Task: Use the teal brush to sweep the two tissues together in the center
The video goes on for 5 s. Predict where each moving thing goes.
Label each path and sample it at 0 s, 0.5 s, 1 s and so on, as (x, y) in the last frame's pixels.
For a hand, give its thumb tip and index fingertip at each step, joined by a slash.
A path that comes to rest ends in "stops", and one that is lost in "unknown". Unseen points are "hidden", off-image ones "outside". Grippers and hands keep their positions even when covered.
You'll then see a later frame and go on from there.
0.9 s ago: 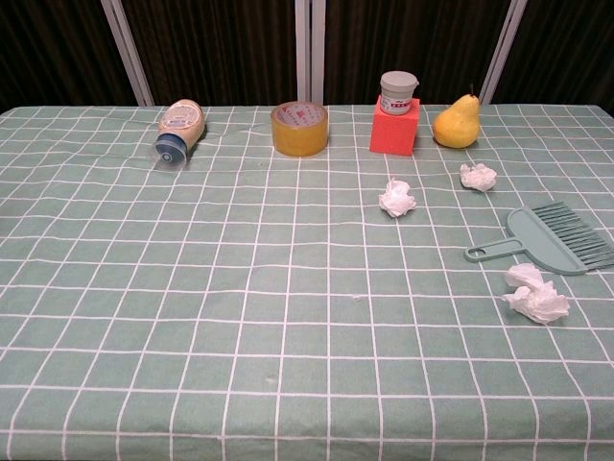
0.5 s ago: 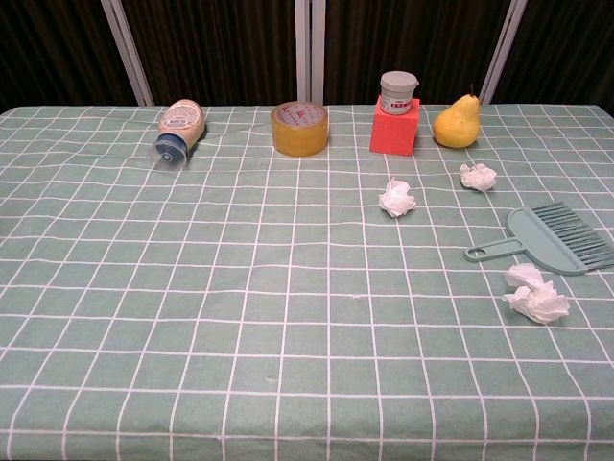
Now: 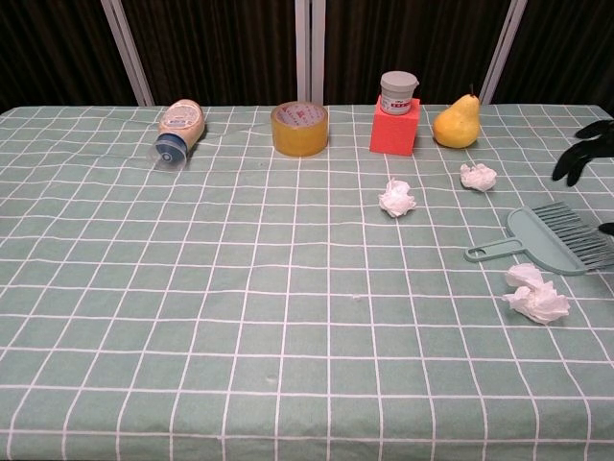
teal brush: (549, 240) (549, 240) (548, 241) (556, 216) (548, 170) (470, 163) (399, 169) (443, 161) (578, 208) (551, 247) (469, 207)
small crumpled white tissue: (478, 177) (478, 177) (478, 177) (478, 177) (478, 177) (446, 182) (383, 197) (363, 203) stops
round crumpled white tissue: (397, 199) (397, 199) (397, 199) (397, 199) (397, 199) (397, 199) (368, 211) (349, 220) stops
large crumpled white tissue: (535, 295) (535, 295) (535, 295) (535, 295) (536, 295) (536, 295) (536, 295) (536, 295) (536, 295) (528, 294) (467, 272)
five-fingered robot hand: (600, 229)/(570, 183) (524, 262)/(494, 233) (507, 261)/(483, 238) (508, 230)/(488, 210) (505, 164)/(494, 145) (437, 136)/(435, 123) (374, 133)/(369, 124) (427, 114)/(421, 106) (563, 172)/(558, 164) (526, 203)/(528, 192) (439, 166)/(444, 153)

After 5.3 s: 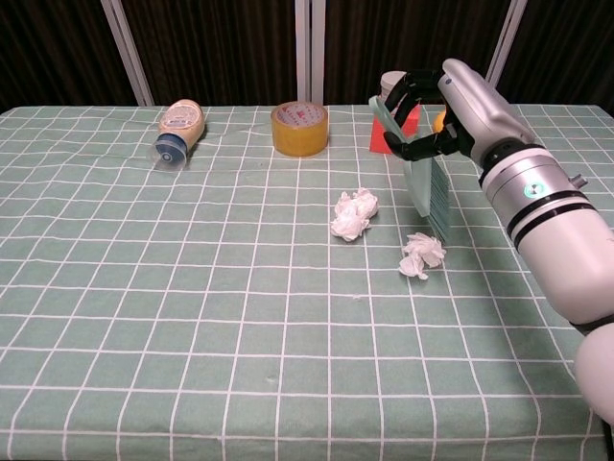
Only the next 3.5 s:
teal brush: (418, 173) (444, 188) (412, 209) (378, 182) (431, 185) (541, 214) (530, 212) (530, 212)
large crumpled white tissue: (422, 255) (413, 257) (407, 252) (379, 236) (366, 230) stops
five-fingered robot hand: (387, 135)/(392, 122) (410, 142)/(414, 130) (374, 172)/(381, 155) (340, 148)/(348, 132) (396, 161)/(398, 146) (510, 211)/(501, 195) (541, 208)/(506, 149) outside

